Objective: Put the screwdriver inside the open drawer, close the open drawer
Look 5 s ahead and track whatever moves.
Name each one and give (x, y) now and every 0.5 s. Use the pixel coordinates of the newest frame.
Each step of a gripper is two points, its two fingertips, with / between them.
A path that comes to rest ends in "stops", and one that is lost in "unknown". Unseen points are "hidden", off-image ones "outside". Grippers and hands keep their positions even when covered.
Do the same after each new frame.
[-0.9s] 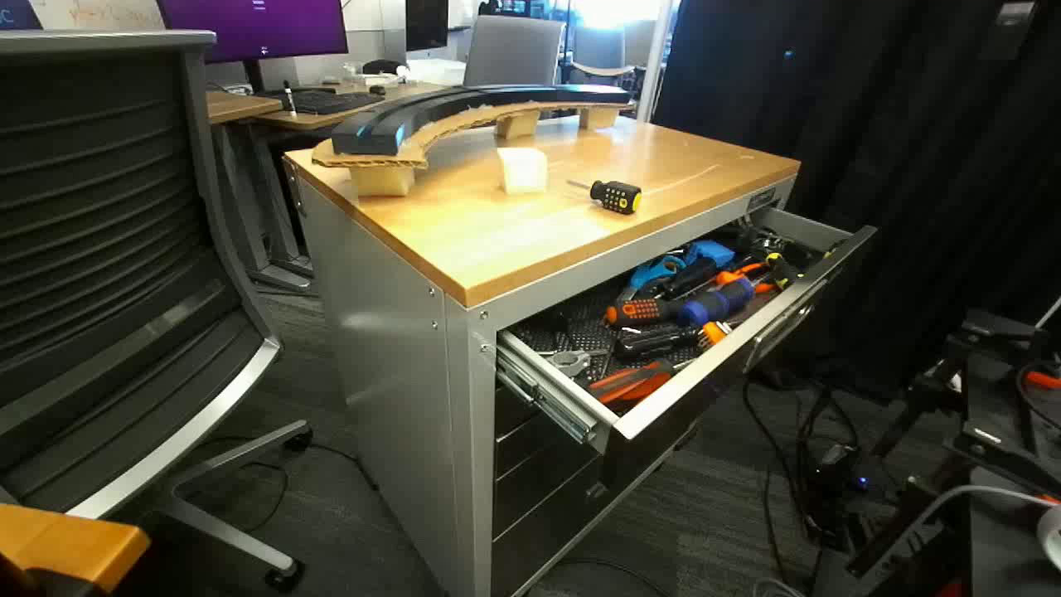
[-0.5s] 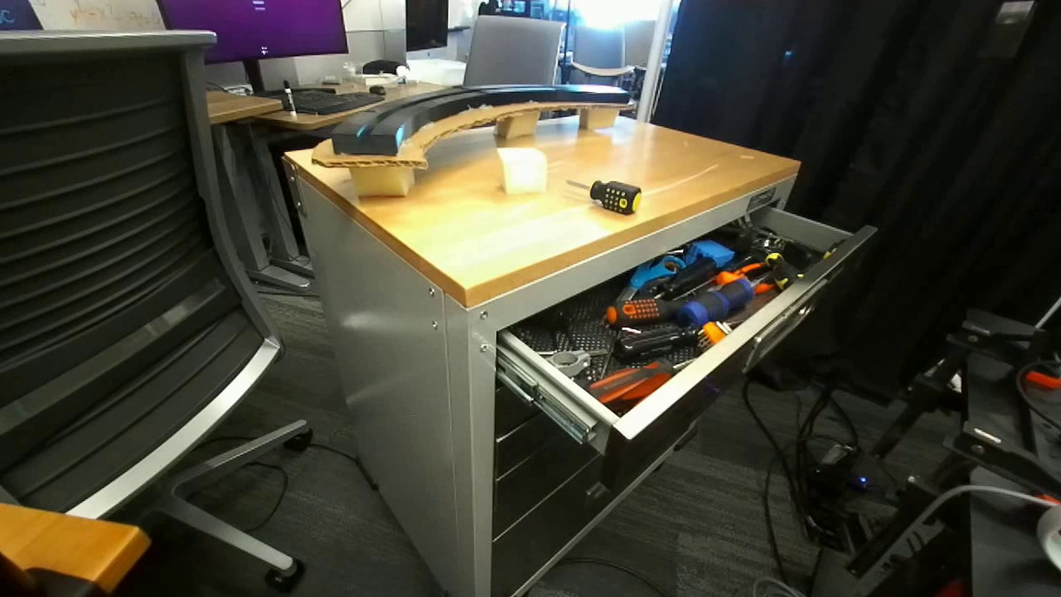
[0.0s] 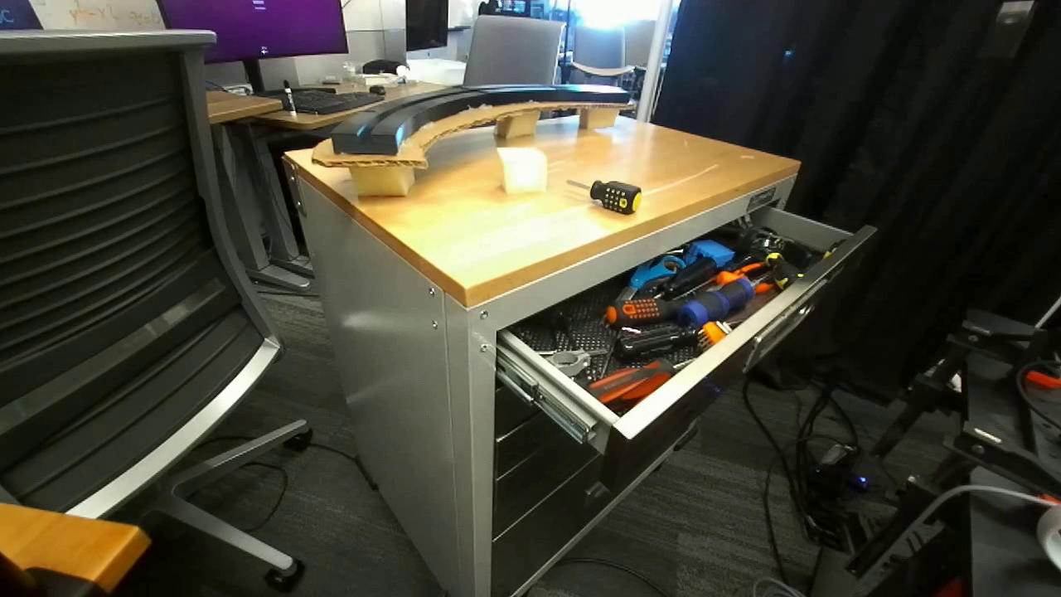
black and yellow stubby screwdriver: (612, 196) (612, 196) (612, 196) (612, 196) (612, 196) (620, 207) (626, 230) (628, 269) (630, 298) stops
gripper: (993, 60)/(991, 61) (993, 60)/(991, 61) (912, 101)/(905, 104) (713, 168)/(687, 183) (633, 180)/(600, 201) (617, 203)/(600, 210) (655, 232)/(648, 239) (666, 241)/(649, 263) (790, 258)/(778, 295) (753, 243)/(729, 274) (714, 260)/(686, 296)

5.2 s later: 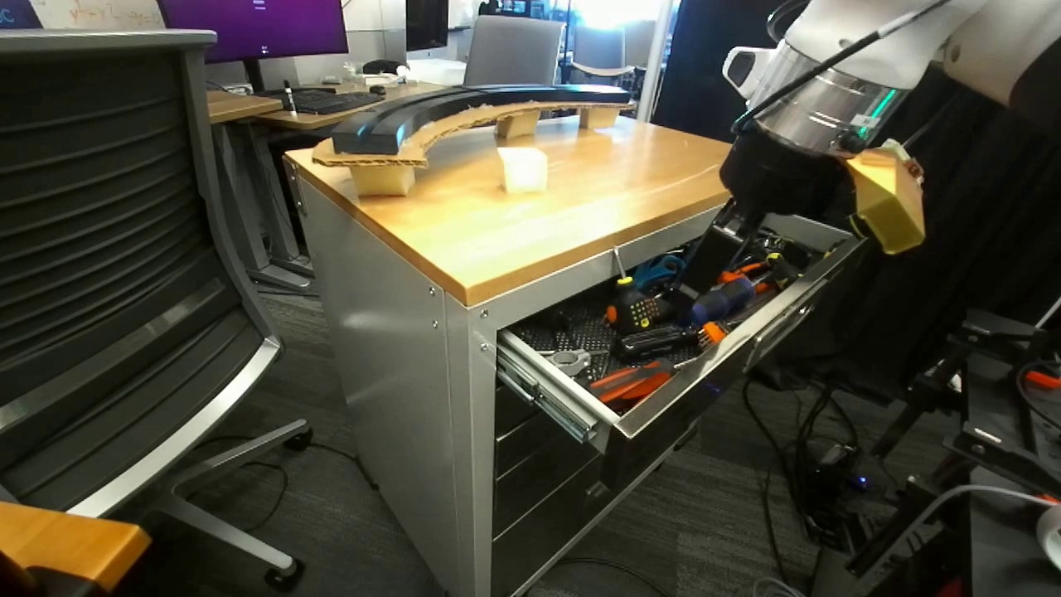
black and yellow stubby screwdriver: (630, 298) (630, 298) (630, 299) (629, 300) (632, 304) (603, 325) (590, 335) (590, 335) hidden hidden hidden
black-fronted metal tool drawer: (683, 328) (683, 328) (683, 328) (683, 328) (683, 328) (683, 328) (683, 328) (683, 328) (669, 324) (643, 317) (632, 312)
gripper: (706, 267)/(679, 308) (666, 276)/(631, 313) (646, 271)/(608, 303) (635, 311)/(619, 326) (639, 314)/(628, 332) (654, 268)/(638, 317) (703, 260)/(682, 316) (796, 294)/(767, 343) (788, 340)/(767, 362) (712, 334)/(711, 334) (667, 317)/(667, 318)

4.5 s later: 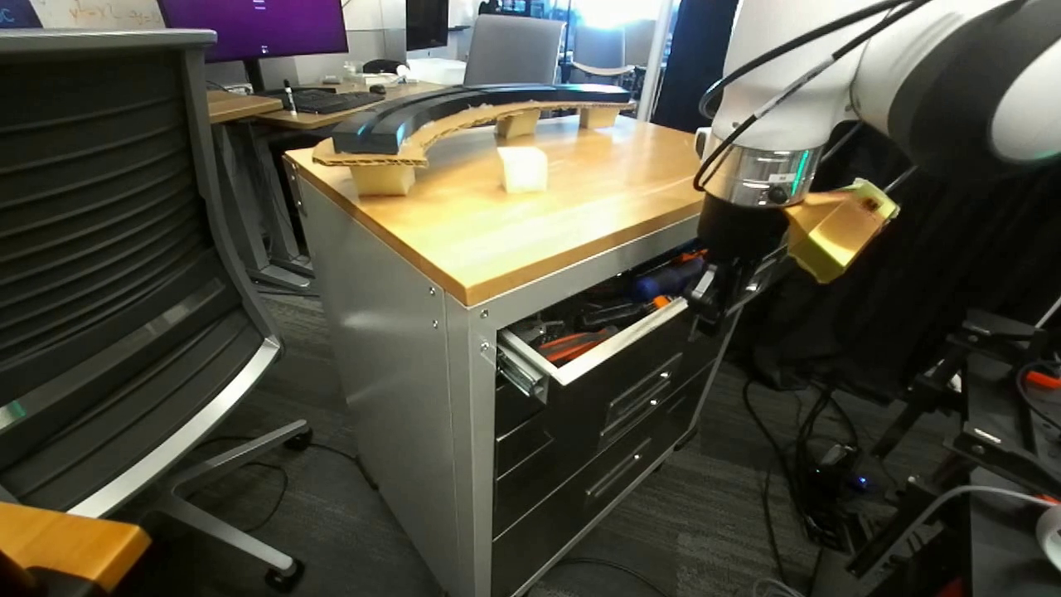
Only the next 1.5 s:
black-fronted metal tool drawer: (642, 317) (631, 312) (620, 307) (613, 303)
gripper: (707, 332)/(707, 333) (664, 317)/(664, 317) (650, 314)/(643, 319) (702, 272)/(668, 295)

